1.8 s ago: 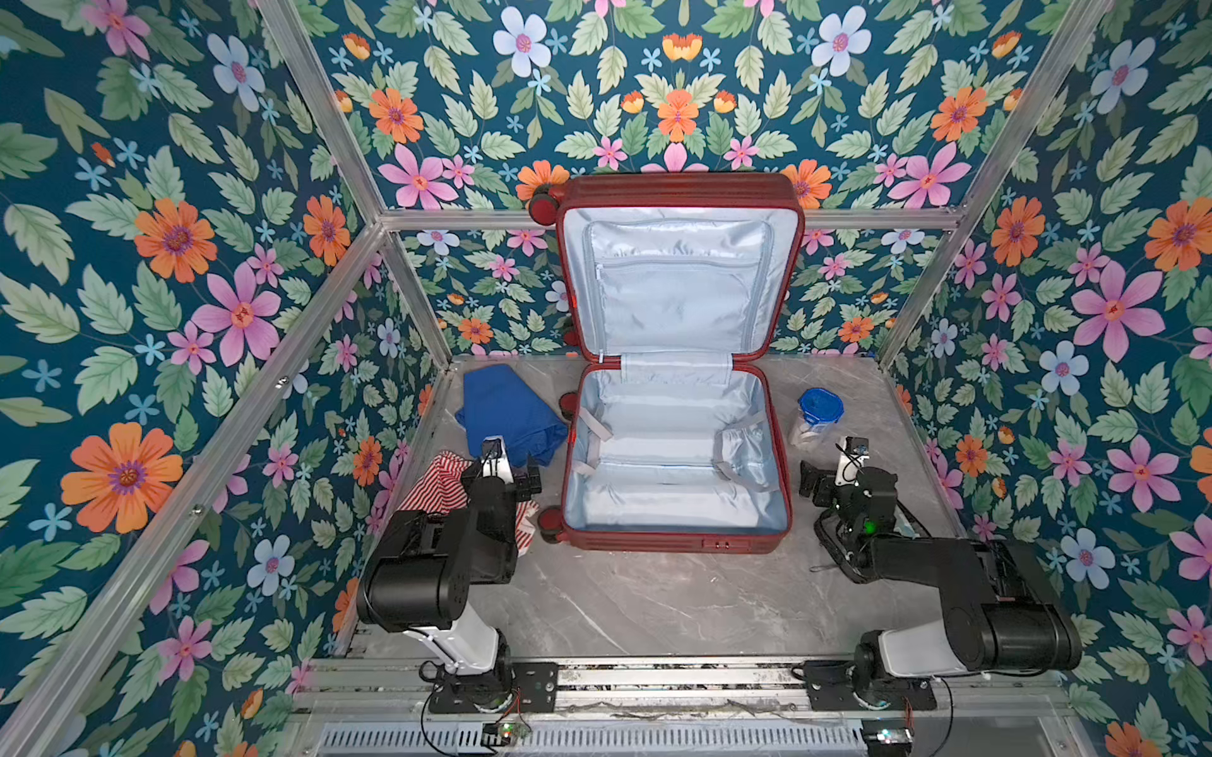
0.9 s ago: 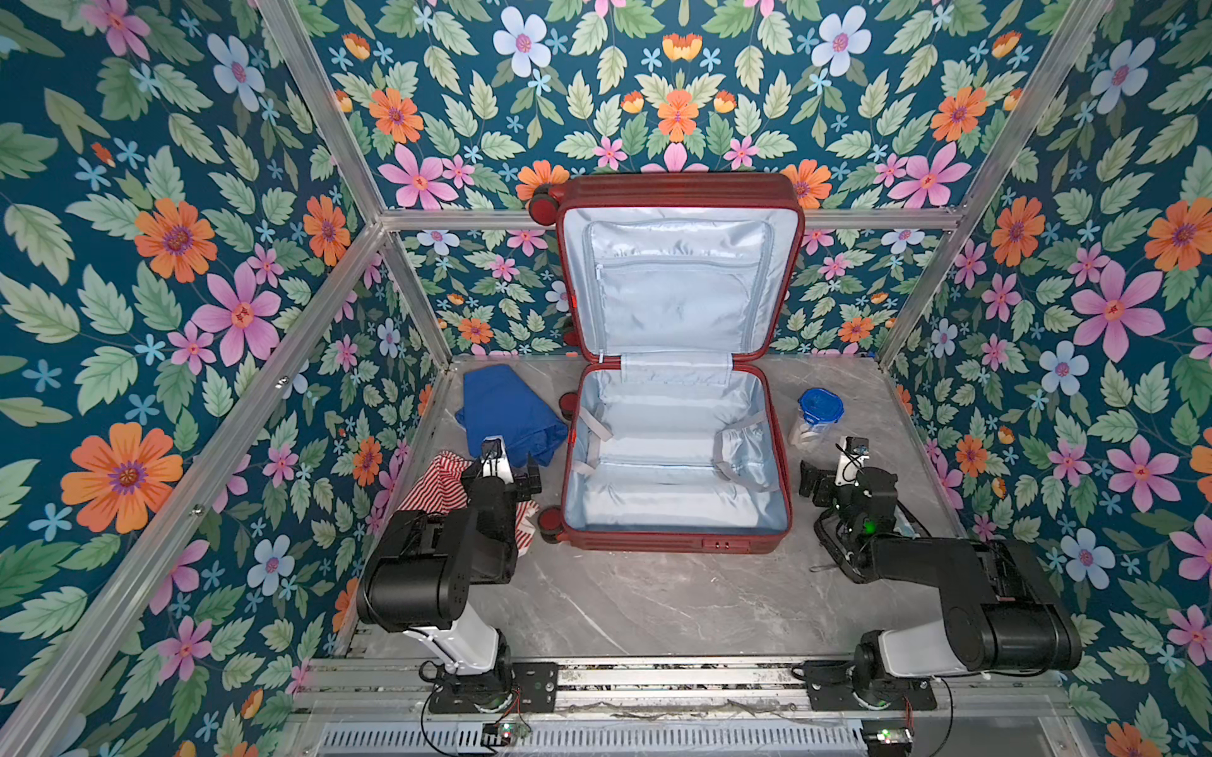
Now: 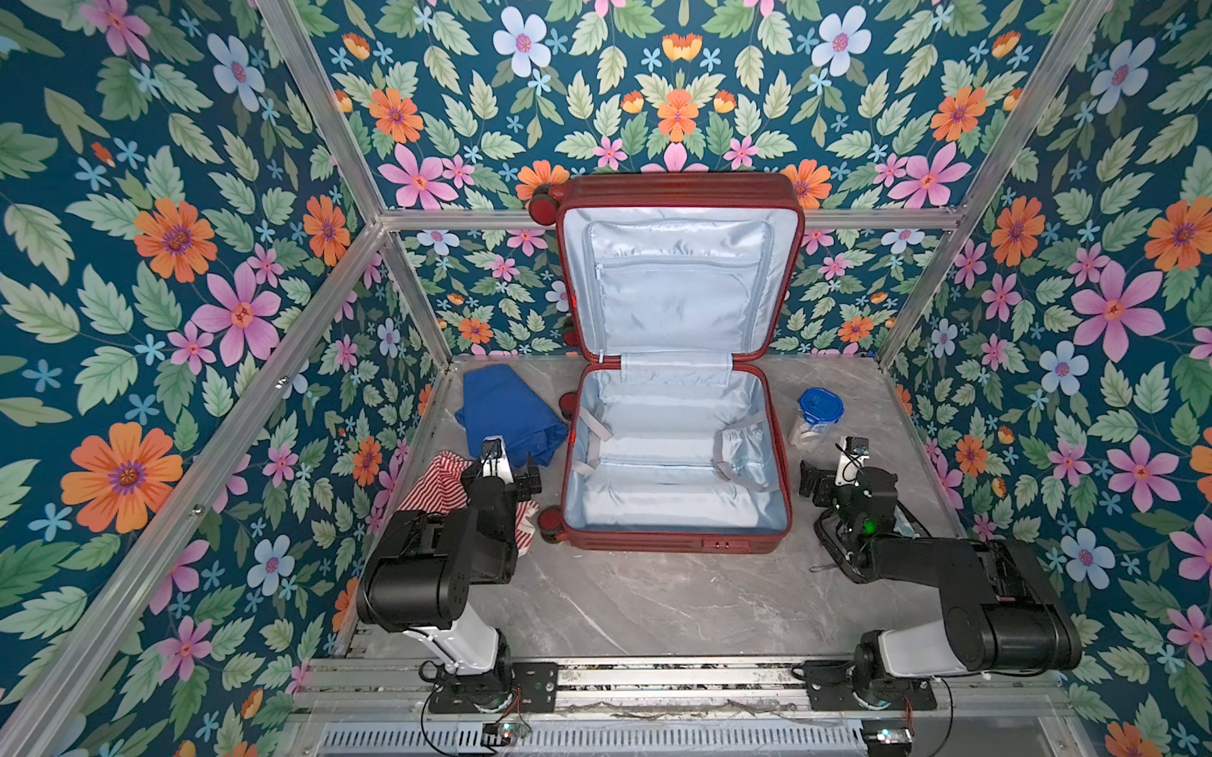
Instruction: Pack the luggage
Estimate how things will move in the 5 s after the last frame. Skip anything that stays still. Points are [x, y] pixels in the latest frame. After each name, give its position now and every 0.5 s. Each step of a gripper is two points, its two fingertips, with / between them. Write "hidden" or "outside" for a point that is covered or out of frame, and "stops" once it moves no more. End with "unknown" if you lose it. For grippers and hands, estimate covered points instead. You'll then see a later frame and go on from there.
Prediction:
robot's left gripper: [479, 459]/[526, 454] [479, 459]/[526, 454] [479, 459]/[525, 454] [471, 456]/[520, 449] [452, 430]/[502, 415] [461, 459]/[499, 430] [477, 533]/[498, 502] [482, 565]/[499, 530] [491, 577]/[505, 541] [498, 551]/[504, 535] [500, 526]/[500, 524]
robot's right gripper: [804, 464]/[848, 467] [804, 464]/[848, 467] [804, 464]/[848, 467] [811, 457]/[857, 460] [850, 444]/[897, 464] [821, 456]/[847, 474] [695, 483]/[726, 483] [617, 504]/[652, 495] [613, 502]/[649, 492] [622, 502]/[657, 494] [596, 494]/[629, 490]

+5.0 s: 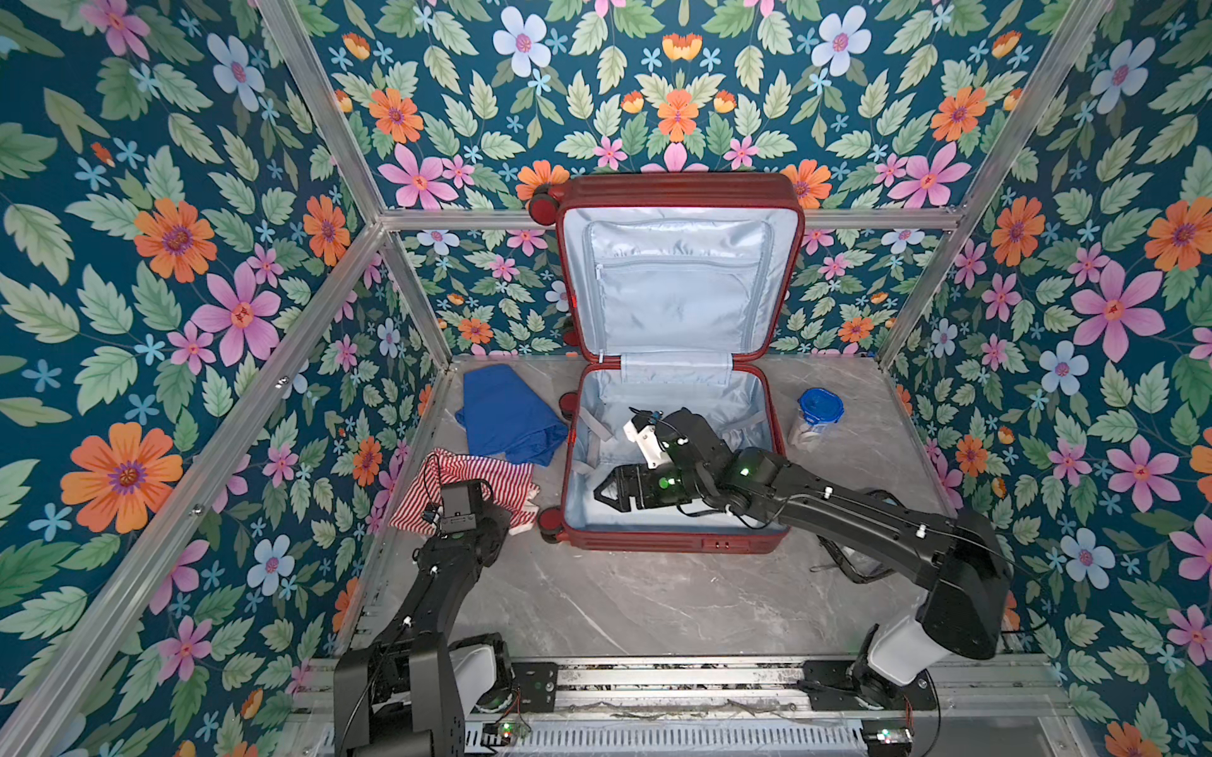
red and white striped garment: [464, 498] [462, 494] [461, 499] [460, 517] [472, 550] [511, 584] [587, 602] [644, 606] [653, 607] stops
robot's left gripper: [500, 526]/[500, 524] [491, 507]/[492, 505] [489, 505]/[490, 502] [480, 539]/[481, 536] [512, 565]/[514, 562] [551, 594]/[553, 592] [629, 610]/[631, 609] [691, 607]/[718, 604] [633, 587]/[687, 584] [564, 621]/[612, 606] [577, 610]/[617, 595]
robot's right gripper: [596, 494]/[629, 490] [531, 463]/[562, 476] [523, 459]/[549, 478] [545, 469]/[572, 486] [572, 469]/[597, 486] [611, 473]/[636, 488] [673, 472]/[699, 490] [748, 488]/[776, 510] [718, 546]/[750, 555] [700, 610]/[742, 613] [696, 618]/[734, 624]

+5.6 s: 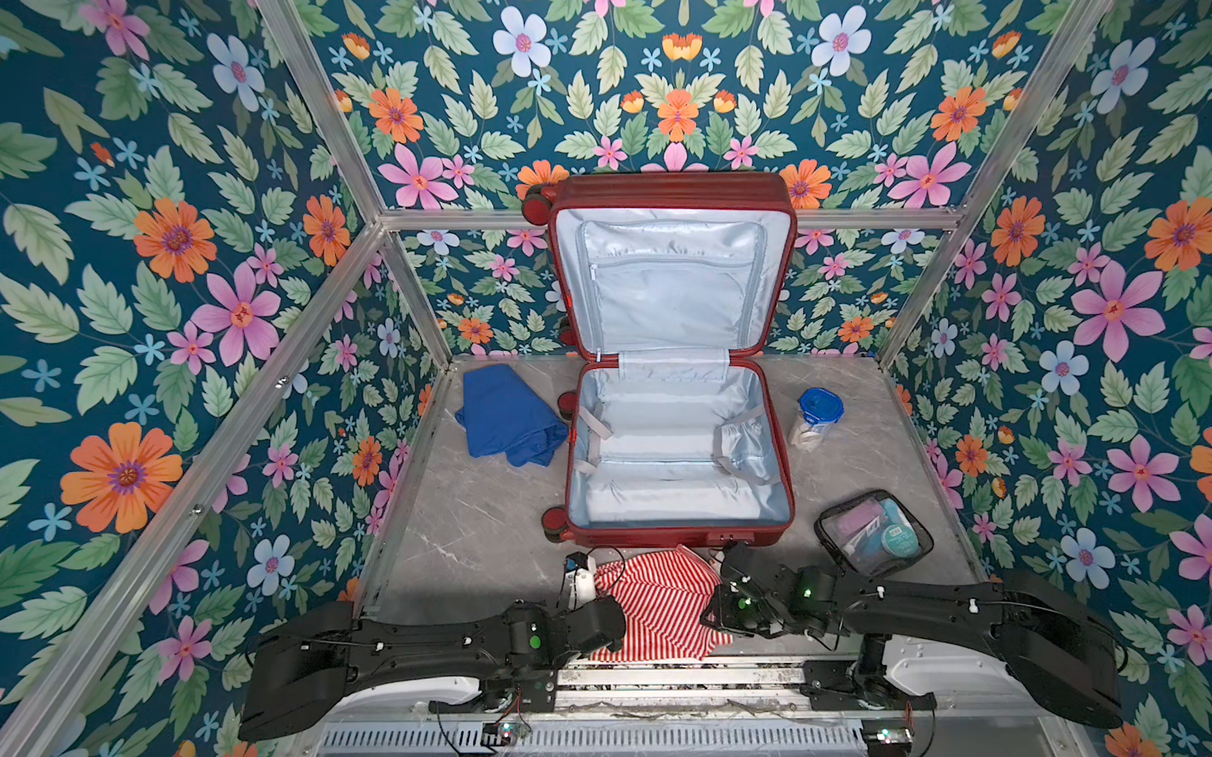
red and white striped garment: [657, 606] [668, 597] [690, 534] [680, 456] [664, 470] [662, 479] stops
robot's left gripper: [615, 615]/[620, 613] [638, 612]/[641, 611] [674, 537]/[677, 538] [651, 437]/[653, 436] [632, 465]/[634, 465] [605, 462]/[637, 457] [543, 438]/[580, 425] [482, 448]/[511, 422] [497, 455]/[519, 430] [514, 455]/[529, 429] [515, 440]/[516, 439]
robot's right gripper: [702, 621]/[711, 623] [704, 616]/[705, 616] [721, 556]/[723, 556] [707, 449]/[708, 449] [689, 468]/[690, 469] [689, 459]/[714, 469] [705, 443]/[735, 450] [672, 457]/[703, 451] [650, 492]/[682, 479] [654, 497]/[688, 484] [660, 501]/[692, 490]

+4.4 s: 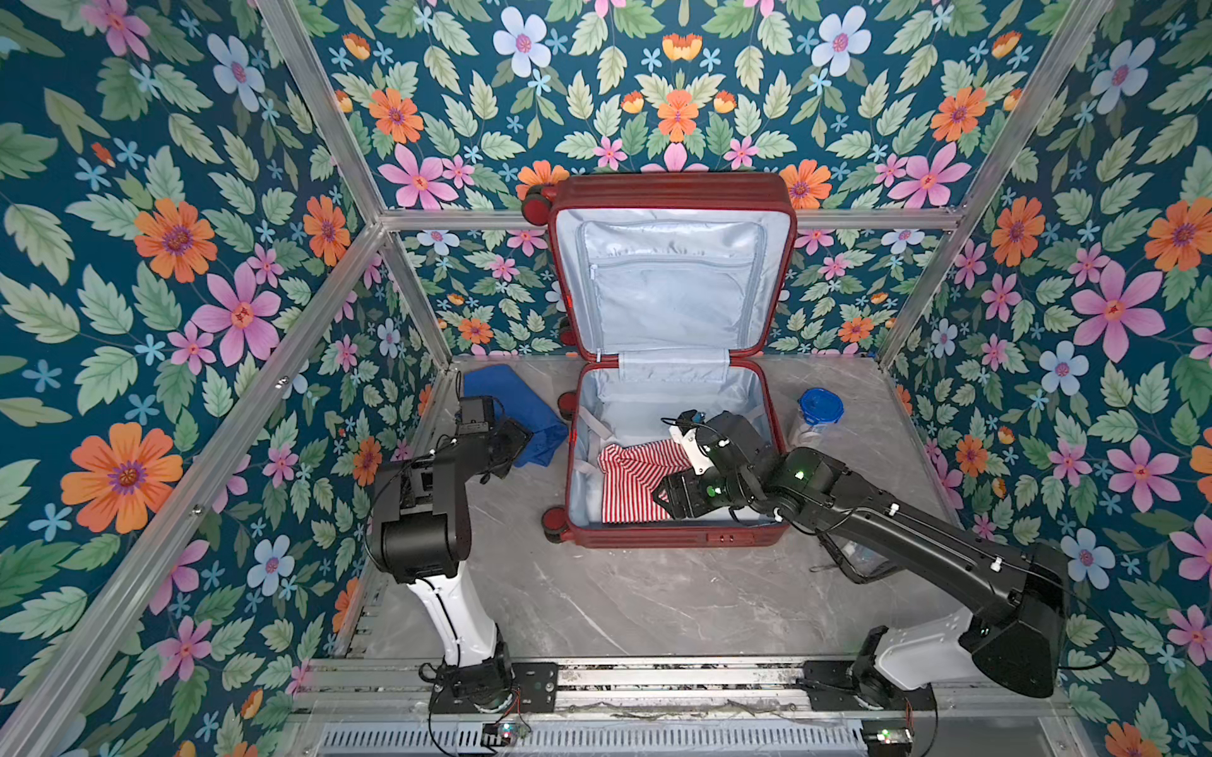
blue garment: [508, 416] [509, 413] [492, 439] [470, 482] [467, 513] [478, 535] [497, 556] [513, 569] [527, 572] [575, 582] [641, 595]
robot's left gripper: [512, 458]/[529, 432] [521, 441]/[522, 440] [488, 464]/[489, 463] [468, 510]/[468, 509] [470, 535]/[471, 534] [494, 558]/[495, 557] [513, 583]/[514, 582] [523, 587]/[525, 586] [540, 591]/[541, 590] [612, 597]/[614, 597] [700, 592]/[723, 590]
robot's right gripper: [654, 497]/[688, 484] [659, 501]/[691, 489] [642, 500]/[674, 490] [630, 505]/[660, 493] [641, 504]/[670, 494] [655, 502]/[684, 493] [662, 497]/[691, 489] [687, 488]/[716, 486] [682, 486]/[711, 484] [687, 497]/[718, 495] [762, 494]/[793, 508]

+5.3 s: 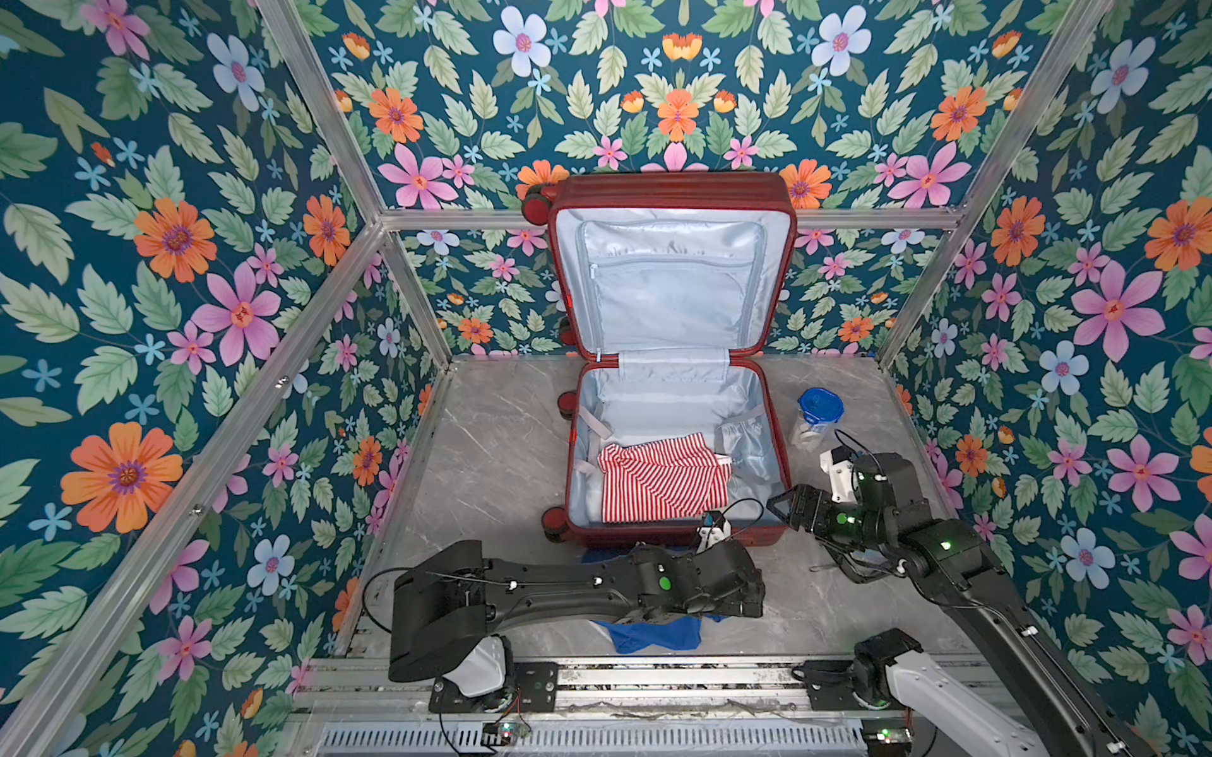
blue garment: [659, 596] [666, 600] [667, 600] [669, 601] [687, 607] [685, 580] [680, 543] [673, 504] [664, 462] stops
robot's left gripper: [711, 589]/[763, 594] [629, 563]/[679, 561] [579, 587]/[625, 578] [599, 578]/[635, 571] [627, 609]/[655, 607] [657, 612]/[660, 612] [668, 584]/[672, 584] [617, 469]/[621, 468] [618, 441]/[621, 440] [618, 445]/[622, 444] [596, 431]/[626, 425]
robot's right gripper: [768, 505]/[798, 520] [756, 553]/[786, 567] [724, 590]/[758, 597] [713, 594]/[745, 598] [718, 602]/[734, 604] [728, 603]/[729, 603] [730, 576]/[732, 576] [692, 487]/[694, 487] [687, 454]/[689, 455] [685, 456]/[695, 460] [703, 440]/[730, 449]

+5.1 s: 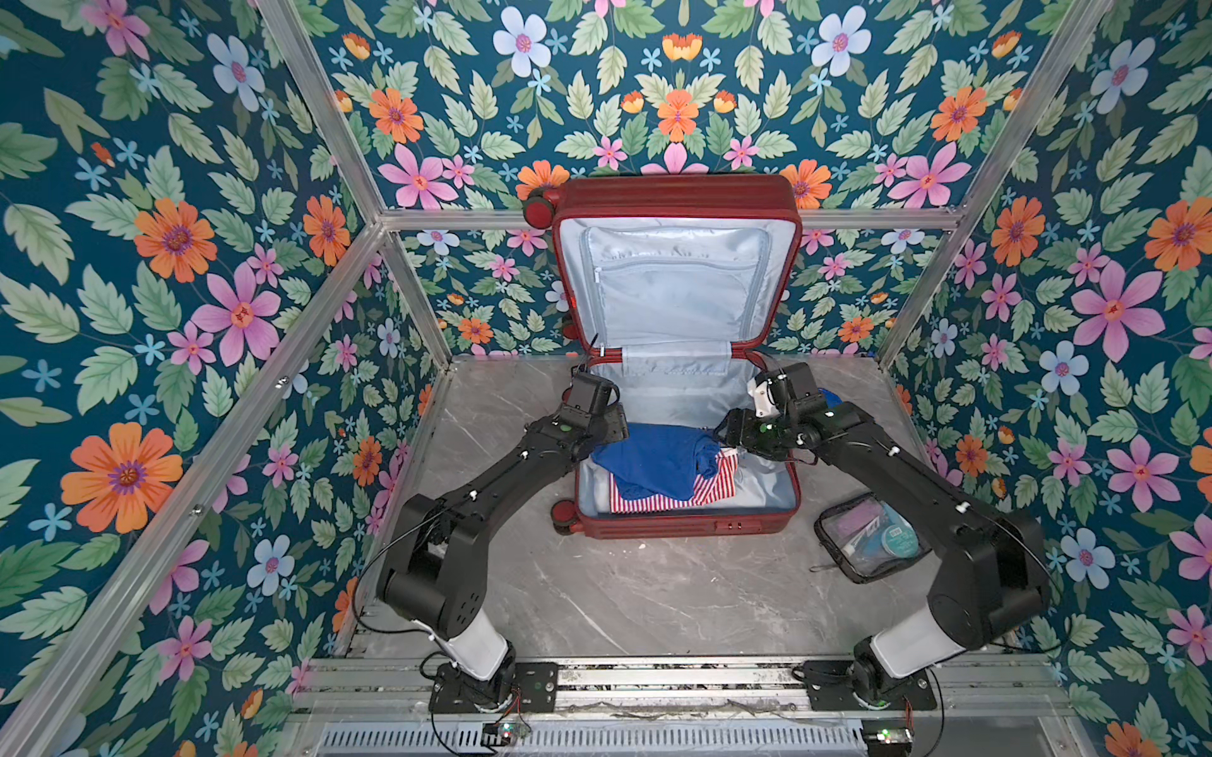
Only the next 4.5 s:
clear toiletry bag with black trim: [873, 536] [873, 536] [873, 536] [873, 536] [873, 536] [879, 527] [874, 507] [813, 469] [753, 431] [681, 436]
robot's left gripper: [591, 425]/[623, 418] [647, 461]/[681, 461] [685, 489]/[720, 490] [686, 492]/[720, 494] [680, 492]/[714, 491] [671, 490]/[704, 488] [652, 477]/[692, 470] [639, 454]/[677, 445] [621, 446]/[659, 435] [587, 452]/[624, 438]
robot's right gripper: [715, 435]/[743, 443] [818, 474]/[848, 496] [890, 510]/[906, 545] [897, 529]/[909, 570] [889, 529]/[895, 568] [892, 533]/[893, 543] [916, 505]/[916, 506] [929, 438]/[930, 439] [795, 401]/[795, 401] [690, 412]/[690, 413]

